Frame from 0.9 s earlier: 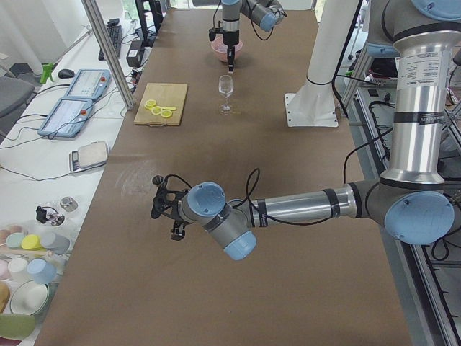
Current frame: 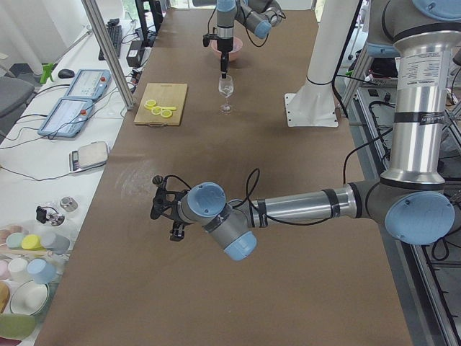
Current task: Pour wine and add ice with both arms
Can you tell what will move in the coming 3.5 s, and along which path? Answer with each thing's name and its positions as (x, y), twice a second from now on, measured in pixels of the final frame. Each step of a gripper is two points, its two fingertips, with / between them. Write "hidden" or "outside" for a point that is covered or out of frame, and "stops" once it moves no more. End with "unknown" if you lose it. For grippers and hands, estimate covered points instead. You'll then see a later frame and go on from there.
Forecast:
clear ice cube: (224, 78) (225, 83) (226, 89) stops
robot's left gripper: (173, 232)/(179, 206) (173, 231)/(178, 205) (175, 230)/(181, 205) (192, 238)/(199, 212) (214, 249)/(219, 223) (220, 258)/(225, 231) (221, 262)/(225, 234) (217, 258)/(221, 231)
robot's right gripper: (221, 79)/(223, 74) (218, 61)/(219, 56) (213, 36)/(211, 30) (216, 19)/(213, 12) (226, 12)/(223, 4) (229, 14)/(227, 6) (230, 13)/(227, 6) (234, 15)/(231, 8)

